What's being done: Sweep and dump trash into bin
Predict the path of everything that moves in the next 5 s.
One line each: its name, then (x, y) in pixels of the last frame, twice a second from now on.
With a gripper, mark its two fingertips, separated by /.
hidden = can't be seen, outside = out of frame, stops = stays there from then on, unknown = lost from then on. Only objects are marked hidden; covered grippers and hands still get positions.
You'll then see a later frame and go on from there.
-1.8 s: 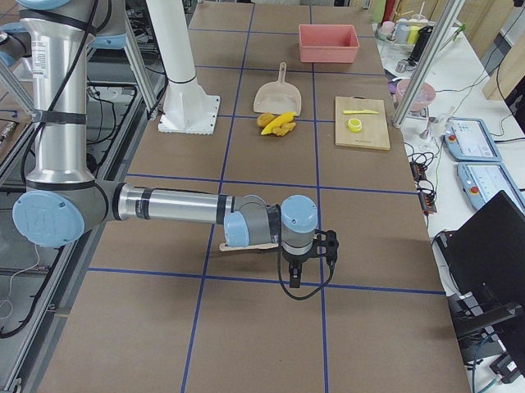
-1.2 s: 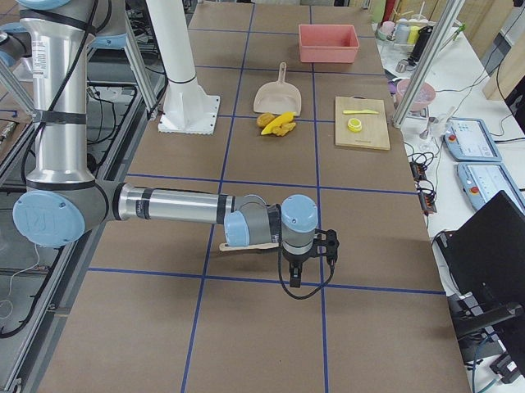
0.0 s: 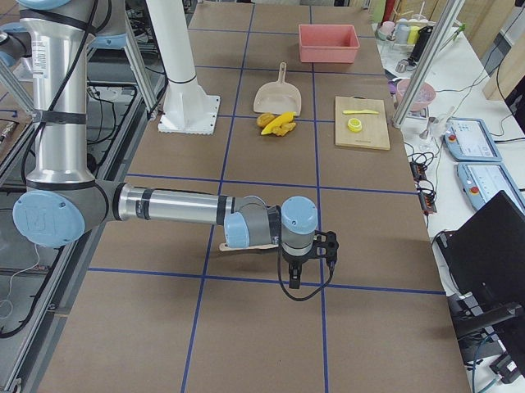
robot's left gripper: outside (299, 8)/(292, 13) (306, 21)/(297, 26) (307, 28)/(296, 31) (301, 39)/(287, 41) (292, 51)/(275, 50) (292, 56)/(274, 54) (293, 60)/(276, 58) (295, 66)/(278, 66) (294, 74)/(277, 74) (288, 78)/(272, 78)
robot's right gripper: (295, 254)/(294, 282) (297, 252)/(296, 280) (305, 241)/(302, 268) (302, 233)/(300, 260) (299, 234)/(297, 261) (298, 235)/(296, 261) (300, 232)/(299, 258) (282, 223)/(283, 247) (248, 236)/(252, 259) (240, 235)/(245, 258) (237, 242)/(239, 266)

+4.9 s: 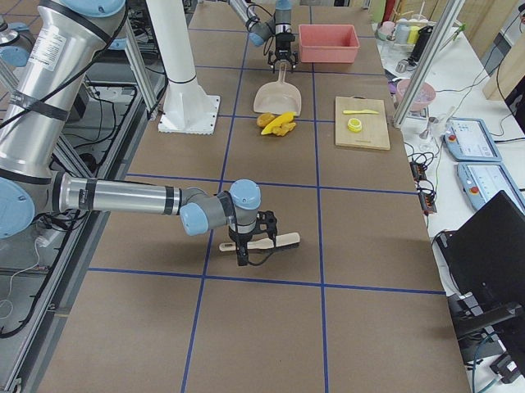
beige hand brush with black bristles: (263, 243) (263, 243) (263, 243) (265, 234) (268, 216) (271, 198) (272, 171) (272, 142) (268, 135) (264, 130) (261, 125)
robot's left gripper: (290, 77)/(273, 77) (285, 82)/(268, 81) (285, 85)/(269, 85) stops
robot's right gripper: (237, 241)/(240, 265) (238, 237)/(241, 261) (233, 241)/(235, 263) (232, 245)/(234, 259) (235, 238)/(236, 245) (240, 199)/(241, 206) (241, 161)/(242, 167) (238, 138)/(238, 143) (233, 130)/(232, 135) (230, 127)/(229, 132) (233, 119)/(232, 123)

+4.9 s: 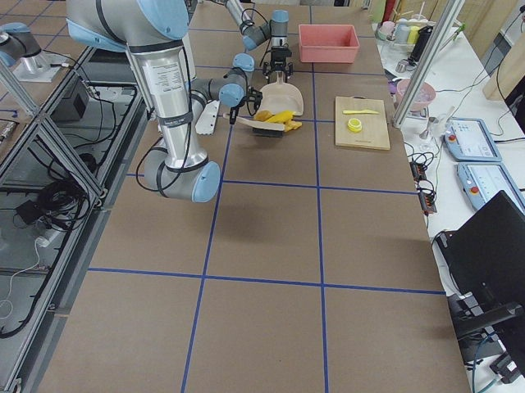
beige hand brush with black bristles: (261, 126) (262, 121) (263, 117) (264, 115) (259, 113) (246, 111) (241, 109) (242, 106) (249, 102) (261, 97) (273, 91)
robot's right gripper: (232, 120)/(231, 124) (235, 114)/(234, 118) (237, 109)/(235, 113) (241, 108)/(239, 112) (231, 100)/(229, 104) (217, 97)/(215, 101) (213, 95)/(212, 99) (215, 95)/(214, 99) (227, 87)/(226, 91) (237, 81)/(236, 84) (249, 71)/(247, 75)

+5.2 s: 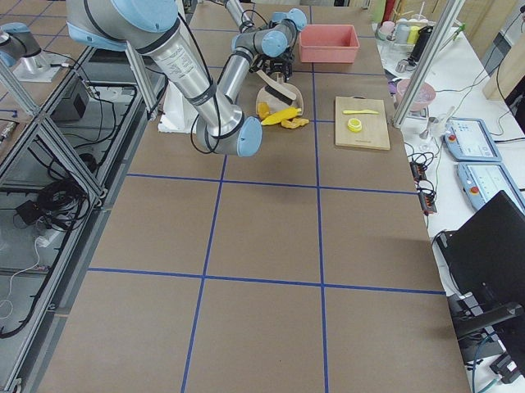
beige hand brush with black bristles: (277, 89) (266, 98) (255, 107) (244, 115) (258, 116) (271, 116) (284, 116) (291, 127) (289, 119) (285, 109) (284, 107)
yellow toy corn cob: (281, 116) (282, 116) (282, 116) (283, 115) (284, 113) (284, 111) (285, 109) (289, 113) (290, 108) (290, 102) (289, 101)
tan toy ginger root: (294, 123) (294, 123) (294, 123) (294, 123) (295, 125) (296, 128) (297, 130) (297, 127) (292, 120) (287, 112) (286, 112)
robot's right gripper: (251, 69)/(249, 73) (243, 89)/(241, 93) (228, 108)/(227, 112) (219, 106)/(219, 109) (227, 92)/(226, 95) (237, 90)/(236, 93) (256, 109)/(255, 112) (263, 121)/(262, 125) (264, 113)/(263, 116) (260, 99)/(258, 103) (257, 87)/(256, 91)

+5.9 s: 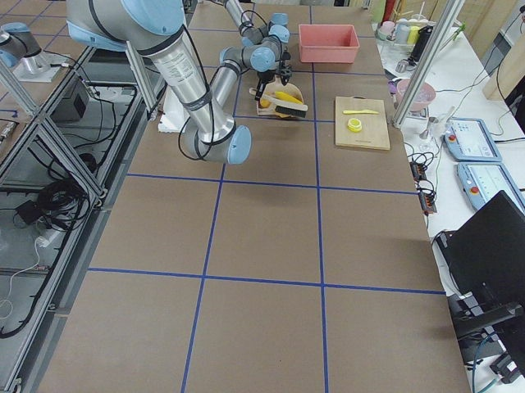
beige hand brush with black bristles: (282, 104) (276, 102) (270, 100) (275, 102) (280, 103) (293, 127) (299, 164) (291, 196) (278, 217) (272, 231) (266, 243)
beige dustpan: (280, 97) (280, 97) (280, 97) (280, 97) (280, 97) (280, 97) (280, 97) (281, 96) (281, 95) (289, 89) (298, 81)
yellow toy corn cob: (288, 99) (288, 100) (289, 100) (288, 99) (288, 98) (288, 99) (289, 100) (290, 100) (290, 99) (298, 91) (308, 81)
brown toy potato: (265, 102) (265, 102) (265, 101) (265, 101) (265, 100) (265, 100) (265, 100) (265, 100) (266, 99) (273, 93) (283, 86)
tan toy ginger root: (283, 111) (282, 109) (281, 107) (281, 107) (281, 106) (281, 106) (281, 106) (281, 106) (282, 105) (290, 97) (300, 88)
robot's left gripper: (284, 88)/(268, 88) (284, 88)/(268, 88) (284, 88)/(268, 88) (284, 88)/(268, 88) (283, 88)/(268, 88) (281, 89)/(270, 90) (279, 90)/(272, 90) (279, 90)/(273, 90) (279, 90)/(273, 90) (280, 86)/(274, 86) (296, 75)/(290, 77)
robot's right gripper: (257, 99)/(256, 102) (251, 106)/(251, 109) (244, 97)/(244, 101) (242, 90)/(242, 94) (247, 90)/(247, 94) (266, 121)/(266, 125) (270, 161)/(270, 166) (257, 193)/(256, 199) (242, 217)/(241, 223) (235, 234)/(234, 241) (234, 238)/(233, 245)

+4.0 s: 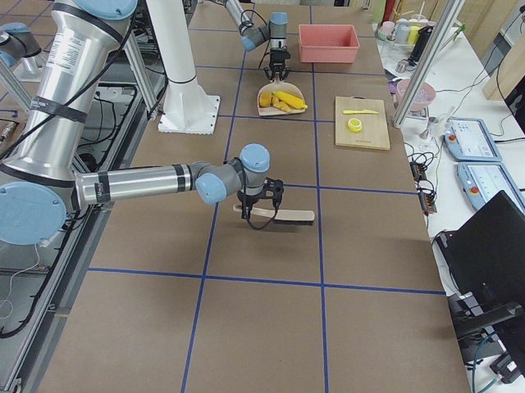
beige hand brush with black bristles: (279, 215) (272, 230) (267, 243) (266, 244) stops
beige dustpan: (281, 96) (288, 89) (297, 82) (311, 70) (326, 58) (338, 46) (343, 36) (337, 30) (331, 23) (329, 19) (330, 15)
yellow toy corn cob: (290, 100) (298, 91) (306, 82) (321, 68) (335, 53) (347, 39) (354, 29) hidden hidden hidden hidden
brown toy potato: (265, 99) (273, 94) (282, 87) (302, 75) (322, 62) (338, 49) (345, 39) hidden hidden hidden hidden
tan toy ginger root: (281, 106) (290, 98) (299, 90) (318, 75) (336, 60) (352, 46) (355, 36) (344, 36) (334, 37) (332, 39) (336, 42)
robot's left gripper: (279, 90)/(273, 90) (280, 87)/(274, 87) (294, 76)/(288, 78) (306, 68)/(301, 70) (314, 59)/(312, 62) (325, 49)/(323, 52) (329, 38)/(328, 39) (318, 26)/(319, 25) (312, 25)/(316, 22) (312, 21)/(317, 17) (313, 20)/(317, 16)
robot's right gripper: (243, 215)/(242, 221) (235, 233)/(234, 240) (234, 238)/(233, 245) (234, 239)/(233, 246) (234, 240)/(233, 247) (235, 235)/(233, 251) (244, 228)/(241, 253) (260, 243)/(261, 270) (294, 258)/(300, 287) (293, 267)/(300, 296) (289, 275)/(294, 306)

